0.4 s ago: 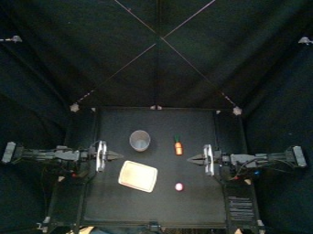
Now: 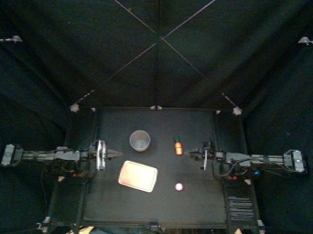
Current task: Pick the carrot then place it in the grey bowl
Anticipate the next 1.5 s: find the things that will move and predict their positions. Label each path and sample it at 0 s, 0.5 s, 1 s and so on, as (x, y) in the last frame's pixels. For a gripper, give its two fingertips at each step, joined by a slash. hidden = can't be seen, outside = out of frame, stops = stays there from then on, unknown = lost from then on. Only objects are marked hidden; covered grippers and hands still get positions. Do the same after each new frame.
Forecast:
robot's right gripper: (187, 154)/(187, 154) (186, 153)/(188, 148) (182, 151)/(186, 145) (177, 150)/(183, 144)

